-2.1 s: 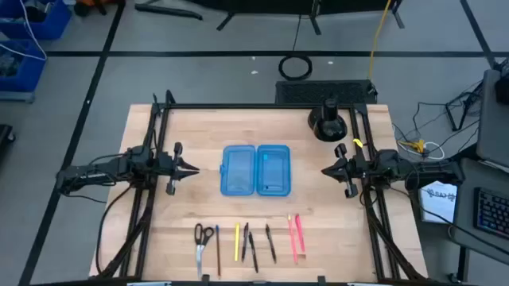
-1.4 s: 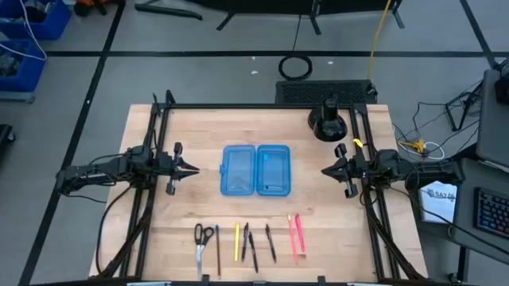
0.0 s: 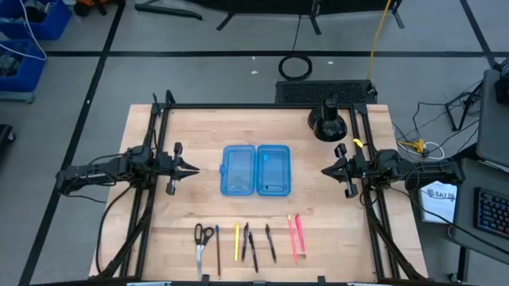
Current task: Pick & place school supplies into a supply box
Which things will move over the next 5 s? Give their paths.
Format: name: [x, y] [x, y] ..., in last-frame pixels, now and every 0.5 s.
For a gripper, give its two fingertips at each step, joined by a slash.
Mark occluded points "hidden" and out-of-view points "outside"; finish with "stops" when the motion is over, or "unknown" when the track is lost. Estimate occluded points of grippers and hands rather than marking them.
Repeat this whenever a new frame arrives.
robot's left gripper: [200, 170]/[199, 173] [200, 170]/[199, 173] [200, 170]/[199, 173] [200, 168]/[199, 169] [197, 166]/[197, 166] [193, 216]/[193, 216] [197, 221]/[201, 223] [202, 231]/[213, 234] [200, 231]/[211, 233] [203, 226]/[213, 229] [201, 226]/[212, 228]

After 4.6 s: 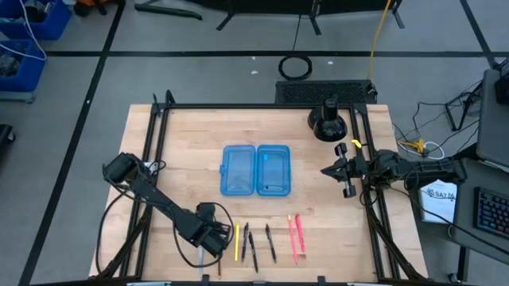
black-handled scissors: [203, 245] [203, 245] [203, 245] [202, 242] [201, 240] [202, 228] [228, 206] [255, 186] [274, 169] stops
robot's left gripper: [205, 225]/[215, 228] [201, 226]/[212, 228] [200, 223]/[211, 225] [200, 224]/[209, 226] [204, 221]/[207, 222] [205, 208]/[208, 209] [239, 196]/[241, 198] [256, 154]/[259, 155] [279, 155]/[283, 156] [275, 157]/[279, 158] [273, 152]/[276, 153]

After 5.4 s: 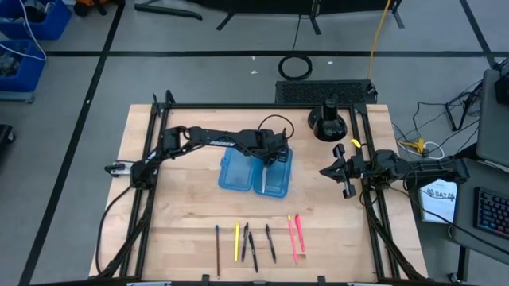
robot's left gripper: [270, 153]/[273, 153] [269, 154]/[278, 157] [273, 140]/[282, 147] [248, 180]/[248, 180] [221, 164]/[221, 164] [218, 169]/[218, 169] [218, 171]/[218, 171] [217, 180]/[217, 181] [215, 182]/[215, 182] [215, 178]/[215, 178] [216, 171]/[216, 171]
robot's right gripper: [319, 173]/[319, 173] [319, 173]/[319, 173] [318, 174]/[318, 174] [316, 179]/[316, 179] [316, 179]/[316, 179] [315, 181]/[315, 181] [315, 182]/[315, 182] [315, 182]/[315, 182] [317, 172]/[317, 172] [313, 184]/[313, 184] [298, 167]/[298, 167]

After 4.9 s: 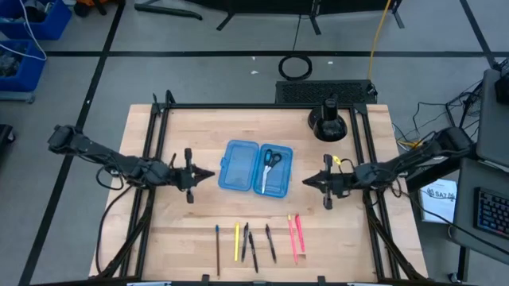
pink pen: [300, 233] [300, 233] [300, 233] [300, 233] [300, 233] [300, 233] [305, 225] [303, 209] [307, 203] [305, 199] [289, 177]
robot's right gripper: [301, 179]/[301, 179] [290, 175]/[290, 175] [293, 185]/[293, 185] [294, 211]/[296, 208] [297, 224]/[303, 218] [300, 221]/[306, 216] [307, 215]/[310, 213] [305, 197]/[306, 195] [302, 197]/[305, 192] [299, 195]/[302, 190] [277, 181]/[278, 180]

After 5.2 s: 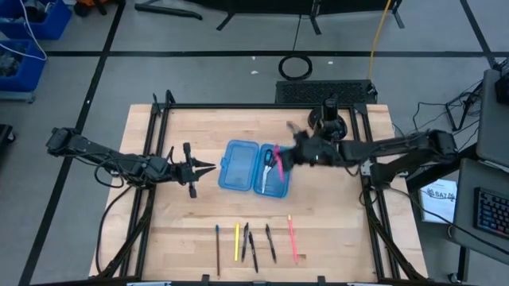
pink pen: [279, 163] [269, 164] stops
robot's left gripper: [216, 165]/[217, 167] [214, 158]/[215, 160] [214, 157]/[215, 159] [214, 158]/[215, 160] [214, 156]/[215, 158] [215, 166]/[216, 168] [224, 218]/[224, 219] [212, 224]/[215, 226] [214, 227]/[228, 233] [209, 234]/[222, 237] [207, 228]/[219, 231]
robot's right gripper: [277, 151]/[278, 151] [270, 154]/[270, 154] [265, 150]/[265, 150] [297, 160]/[297, 160] [308, 158]/[308, 158] stops

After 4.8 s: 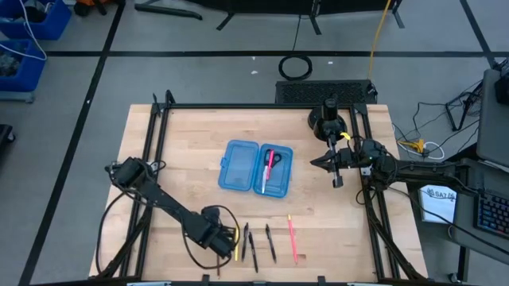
brown pencil with blue eraser: [218, 251] [218, 251] [218, 251] [217, 251] [214, 251] [212, 252] [220, 232] [240, 197] [261, 172] [269, 166] [267, 167]
robot's left gripper: [206, 230]/[218, 233] [208, 223]/[220, 227] [211, 221]/[223, 225] [211, 224]/[221, 227] [214, 226]/[217, 227] [217, 224]/[218, 224] [228, 208]/[228, 208] [249, 172]/[249, 173] [270, 143]/[270, 143] [277, 146]/[278, 146] [272, 147]/[272, 147]

